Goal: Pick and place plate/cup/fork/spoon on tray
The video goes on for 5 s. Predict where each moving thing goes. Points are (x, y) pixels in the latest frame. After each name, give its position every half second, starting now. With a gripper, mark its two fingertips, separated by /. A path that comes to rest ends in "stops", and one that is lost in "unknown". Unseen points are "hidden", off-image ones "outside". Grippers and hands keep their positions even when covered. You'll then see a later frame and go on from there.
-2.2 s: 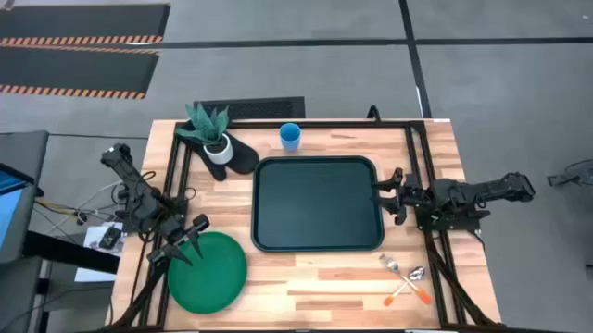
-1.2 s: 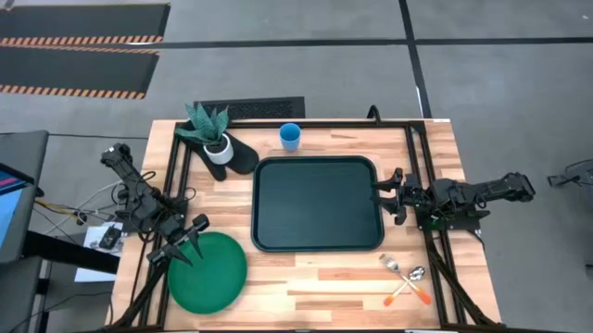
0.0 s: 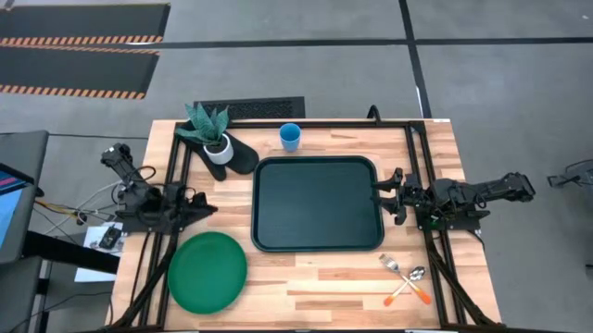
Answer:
green plate: (208, 273) (208, 273) (208, 273) (208, 273) (209, 273) (215, 273) (221, 273) (241, 259) (279, 223) (314, 207) (345, 203)
robot's left gripper: (217, 210)/(213, 213) (215, 182)/(214, 181) (213, 171)/(211, 170) (229, 186)/(231, 192) (215, 225)/(221, 238) (211, 225)/(217, 236) (210, 236)/(212, 239) (206, 258)/(206, 258) (248, 221)/(248, 221) (277, 204)/(277, 204) (313, 194)/(313, 194)
robot's right gripper: (370, 197)/(370, 185) (372, 192)/(370, 187) (372, 194)/(369, 190) (372, 193)/(369, 190) (372, 193)/(369, 189) (372, 193)/(369, 189) (372, 193)/(369, 189) (372, 193)/(369, 189) (372, 193)/(369, 190) (375, 188)/(371, 185) (383, 174)/(380, 169)

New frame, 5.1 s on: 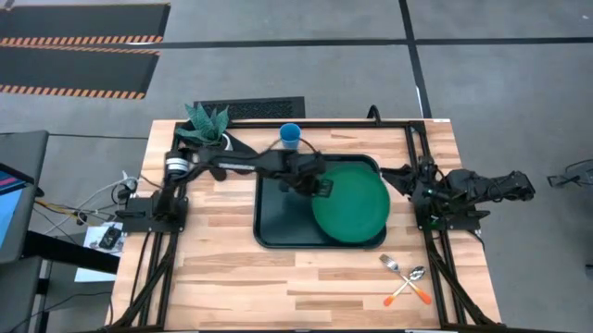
robot's left gripper: (318, 196)/(318, 196) (318, 200)/(318, 200) (318, 198)/(318, 198) (318, 199)/(318, 199) (317, 199)/(319, 199) (317, 200)/(321, 201) (319, 199)/(327, 201) (318, 201)/(329, 204) (317, 200)/(330, 204) (311, 200)/(324, 202) (312, 196)/(326, 199)

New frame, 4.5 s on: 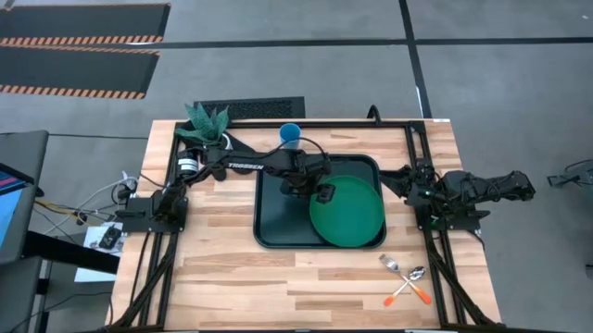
blue cup: (290, 137) (290, 137) (290, 137) (290, 137) (290, 137) (291, 137) (301, 136) (310, 147) (315, 158) (322, 159) (325, 161)
robot's left gripper: (311, 200)/(324, 202) (312, 196)/(326, 199) (290, 127)/(304, 132) (276, 113)/(287, 119) (280, 124)/(287, 129) (284, 128)/(284, 128) (292, 118)/(292, 118) (305, 137)/(305, 137) (308, 148)/(308, 148) (315, 148)/(315, 148) (316, 148)/(316, 148)
robot's right gripper: (380, 177)/(379, 172) (380, 178)/(378, 172) (380, 178)/(378, 172) (382, 166)/(383, 163) stops

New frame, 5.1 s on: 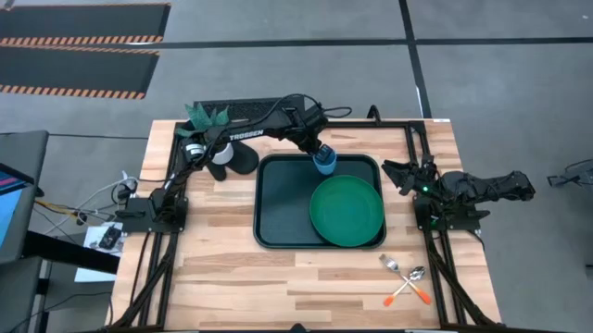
blue cup: (325, 161) (339, 154) (333, 159) (333, 163) (335, 161) stops
robot's left gripper: (318, 149)/(318, 149) (332, 143)/(332, 143) (327, 149)/(327, 149) (327, 153)/(327, 153) (326, 148)/(328, 149) (329, 145)/(332, 149) (326, 132)/(331, 137) (310, 164)/(311, 164) (306, 194)/(306, 194) (283, 201)/(283, 201) (262, 193)/(266, 201)
robot's right gripper: (382, 165)/(385, 161) (383, 164)/(385, 161) (383, 164)/(385, 161) (383, 163)/(385, 161) (383, 163)/(385, 161) (383, 164)/(385, 161) (383, 164)/(385, 161) (372, 190)/(373, 185) (385, 241)/(386, 240) (414, 266)/(415, 265) (416, 269)/(426, 260)

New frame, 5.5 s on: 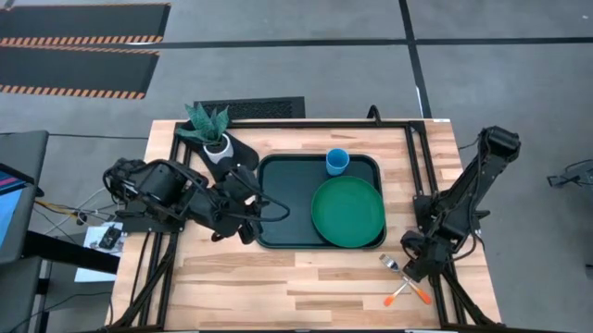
spoon with orange handle: (405, 285) (402, 285) (397, 285) (368, 271) (347, 246) (305, 241) (275, 240) (270, 235) (271, 231) (275, 222) (266, 207)
robot's left gripper: (263, 192)/(268, 201) (264, 187)/(269, 196) (264, 189)/(269, 198) (271, 197)/(275, 206) (274, 209)/(276, 213) (287, 213)/(288, 214) (288, 218)/(289, 220) (286, 221)/(286, 222) (288, 214)/(288, 215) (289, 206)/(289, 206) (272, 189)/(272, 189)
robot's right gripper: (415, 278)/(424, 268) (418, 274)/(422, 270) (419, 276)/(420, 275) (397, 266)/(397, 266) (371, 236)/(371, 236) (324, 226)/(324, 226) (294, 222)/(294, 222) (288, 216)/(288, 216) (288, 214)/(288, 214) (300, 210)/(301, 203) (342, 190)/(345, 178)

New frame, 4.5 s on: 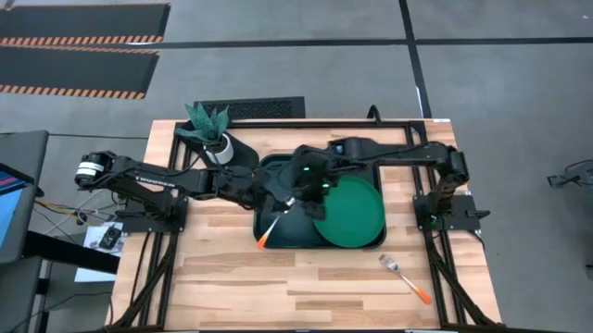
spoon with orange handle: (275, 222) (266, 207) (269, 208) (272, 209) stops
robot's left gripper: (289, 206)/(289, 206) (272, 189)/(272, 189) (268, 183)/(268, 183) (278, 192)/(278, 192) (278, 193)/(278, 193) (276, 192)/(280, 193) (276, 192)/(282, 193) (268, 186)/(275, 186) (264, 177)/(270, 178) (256, 167)/(260, 168) (254, 172)/(259, 173)
robot's right gripper: (300, 210)/(301, 203) (342, 190)/(345, 178) (359, 187)/(362, 176) (355, 198)/(358, 187) (354, 206)/(357, 195) (354, 206)/(356, 195) (354, 206)/(356, 195) (359, 209)/(363, 200) (377, 230)/(382, 221) (393, 276)/(400, 268) (391, 273)/(402, 261)

